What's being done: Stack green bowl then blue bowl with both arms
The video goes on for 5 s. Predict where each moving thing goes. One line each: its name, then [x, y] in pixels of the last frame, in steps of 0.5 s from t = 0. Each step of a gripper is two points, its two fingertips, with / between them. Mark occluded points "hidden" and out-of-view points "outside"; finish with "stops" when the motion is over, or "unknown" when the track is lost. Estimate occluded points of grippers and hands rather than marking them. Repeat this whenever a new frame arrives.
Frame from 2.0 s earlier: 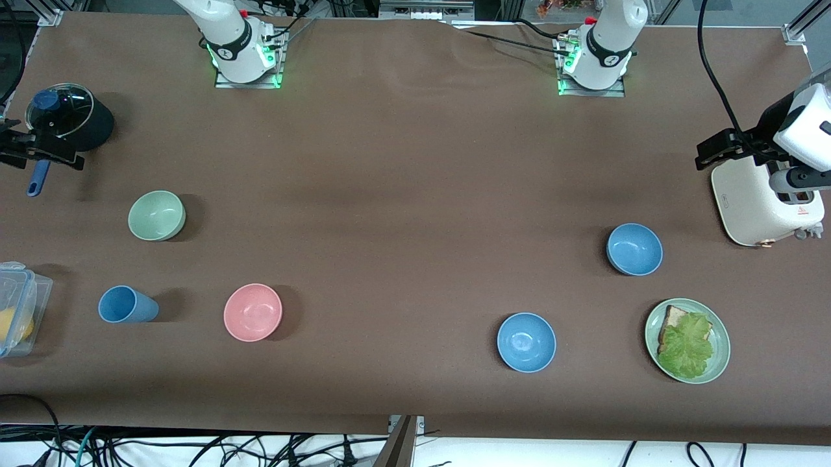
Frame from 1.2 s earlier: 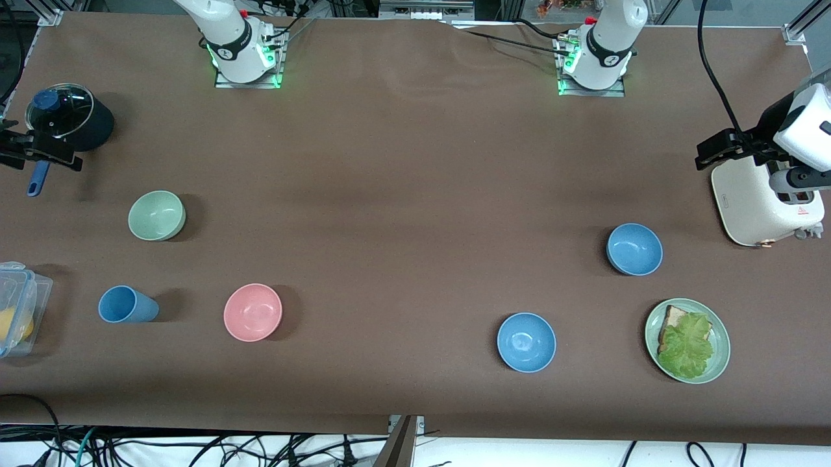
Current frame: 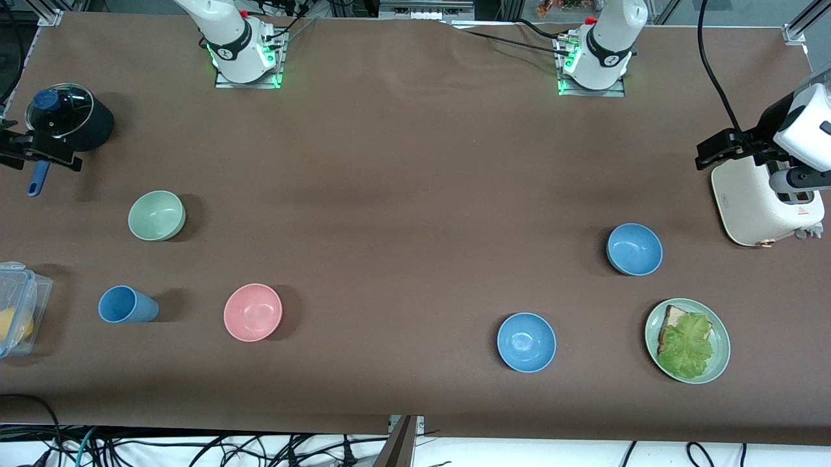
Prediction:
robot's right gripper: [24, 164]/[77, 166] [24, 164]/[77, 166] [24, 164]/[77, 166] [24, 164]/[77, 166] [24, 164]/[77, 166] [24, 164]/[77, 166] [24, 164]/[77, 166] [25, 165]/[78, 166] [38, 179]/[87, 181] [34, 194]/[75, 195] [73, 199]/[106, 199]

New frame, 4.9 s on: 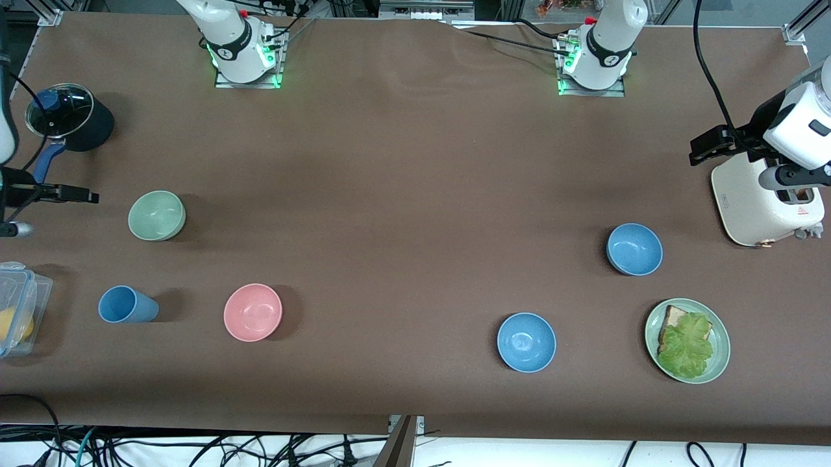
green bowl: [157, 215] [157, 215] [157, 215] [157, 215] [158, 216] [165, 224] [194, 239] [278, 239] [350, 227] [403, 216] [426, 210]
robot's right gripper: [61, 198]/[95, 199] [93, 201]/[125, 200] [110, 209]/[139, 210] [121, 215]/[148, 216] [136, 216]/[142, 216] [142, 221]/[143, 221] [170, 237]/[171, 237] [257, 234]/[258, 234] [335, 221]/[337, 222] [386, 207]/[387, 208] [405, 204]/[406, 205]

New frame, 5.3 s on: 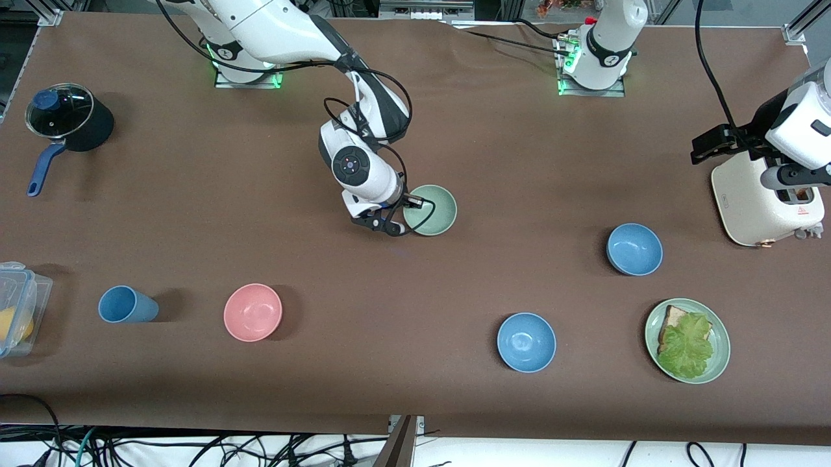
blue bowl: [635, 249] [635, 249] [635, 249] [635, 249] [635, 249] [635, 249] [635, 248] [636, 244] [636, 241] [628, 238] [573, 217]
robot's left gripper: [695, 159]/[748, 154] [695, 159]/[748, 154] [694, 159]/[747, 154] [692, 172]/[745, 168] [689, 208]/[734, 204] [664, 222]/[702, 221] [648, 233]/[683, 232] [647, 238]/[669, 238] [655, 240]/[659, 240] [652, 239]/[655, 239] [608, 218]/[610, 218]
robot's right gripper: [406, 204]/[409, 205] [395, 209]/[421, 215] [304, 237]/[341, 240] [197, 250]/[238, 249] [101, 226]/[147, 226] [39, 195]/[90, 198] [1, 175]/[55, 179] [3, 173]/[58, 175] [11, 174]/[65, 176] stops

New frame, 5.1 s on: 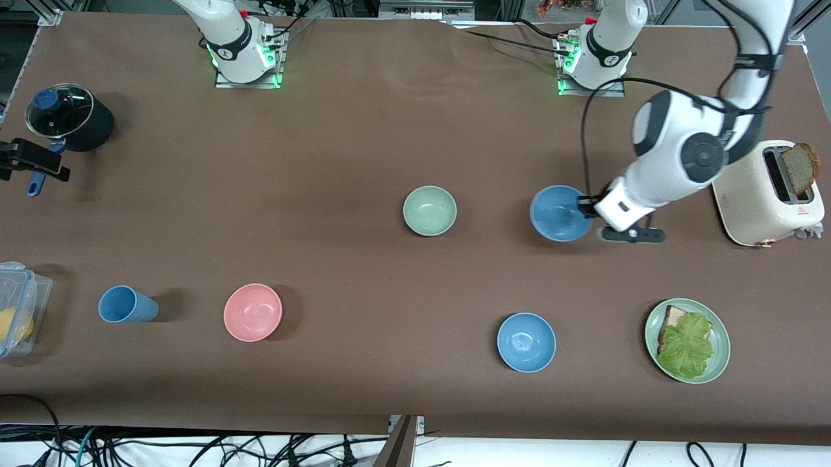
blue bowl: [561, 213] [499, 214] [462, 210] [442, 209] [429, 202] [427, 198] [428, 199] [429, 202] stops
robot's left gripper: [587, 214]/[589, 214] [523, 213]/[525, 213] [486, 210]/[488, 210] [462, 210]/[464, 210] [450, 202]/[452, 203] [449, 200]/[451, 200] [450, 200]/[452, 200] [450, 202]/[453, 202] [441, 205]/[464, 206] [498, 218]/[532, 215] [603, 190]/[642, 184]

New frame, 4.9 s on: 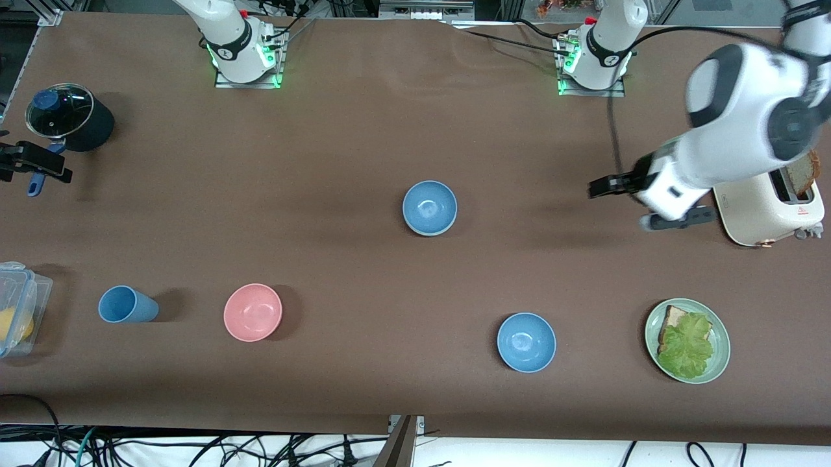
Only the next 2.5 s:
robot's left gripper: [589, 194]/[627, 188] [665, 175]/[713, 168] [668, 174]/[717, 167] [680, 175]/[731, 167] [684, 179]/[735, 171] unknown

